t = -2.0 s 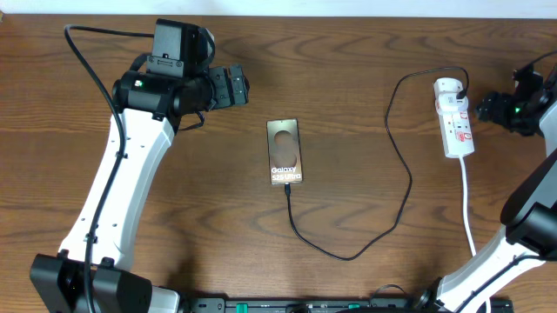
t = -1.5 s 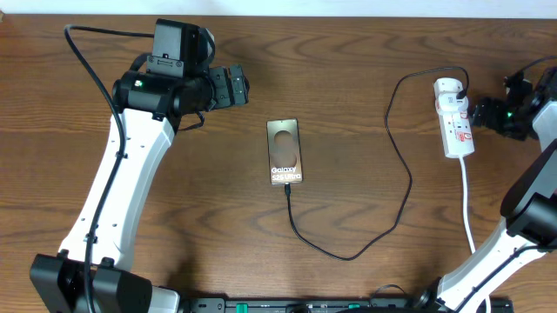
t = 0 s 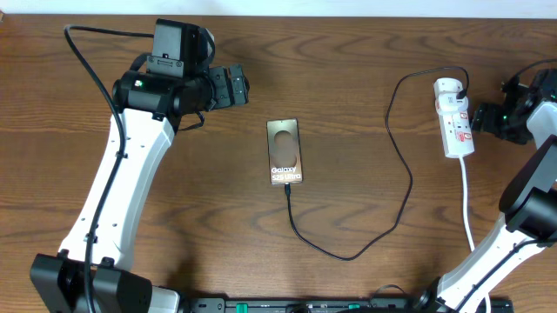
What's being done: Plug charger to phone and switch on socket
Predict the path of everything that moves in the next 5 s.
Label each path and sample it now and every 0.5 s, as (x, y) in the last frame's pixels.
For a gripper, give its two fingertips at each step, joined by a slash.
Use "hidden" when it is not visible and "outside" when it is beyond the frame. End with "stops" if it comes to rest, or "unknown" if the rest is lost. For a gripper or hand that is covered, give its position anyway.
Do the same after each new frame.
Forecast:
robot's right gripper: (471, 123)/(502, 132) (472, 121)/(502, 131) (472, 111)/(501, 121) (469, 113)/(498, 124) (465, 116)/(493, 127) (466, 117)/(493, 128) (466, 113)/(493, 125) (464, 113)/(492, 125) (462, 117)/(489, 131) (463, 117)/(489, 129) (476, 104)/(507, 118)

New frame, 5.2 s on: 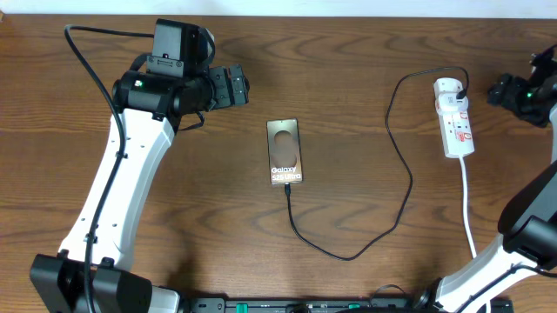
robot's left gripper: (202, 91)/(245, 84) (202, 91)/(245, 84) (202, 91)/(245, 84) (202, 91)/(245, 84) (202, 91)/(245, 84) (202, 91)/(245, 84) (202, 91)/(245, 84) (202, 91)/(245, 84) (201, 92)/(245, 85) (167, 77)/(216, 76) (139, 144)/(187, 140)
robot's right gripper: (490, 94)/(522, 109) (497, 89)/(544, 104) (471, 152)/(526, 164) (468, 170)/(525, 181) (436, 153)/(494, 149) (408, 175)/(459, 168) (398, 181)/(448, 175) stops

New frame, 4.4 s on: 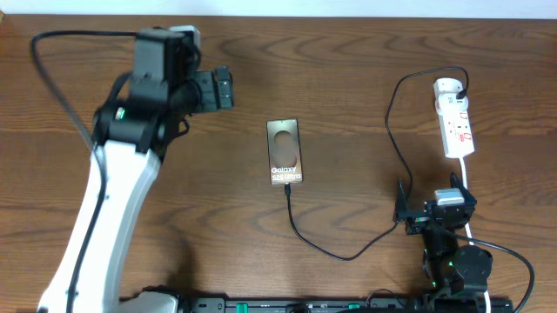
robot's left gripper: (178, 77)/(226, 76) (141, 131)/(190, 128) (145, 172)/(192, 172) (144, 177)/(191, 178) stops

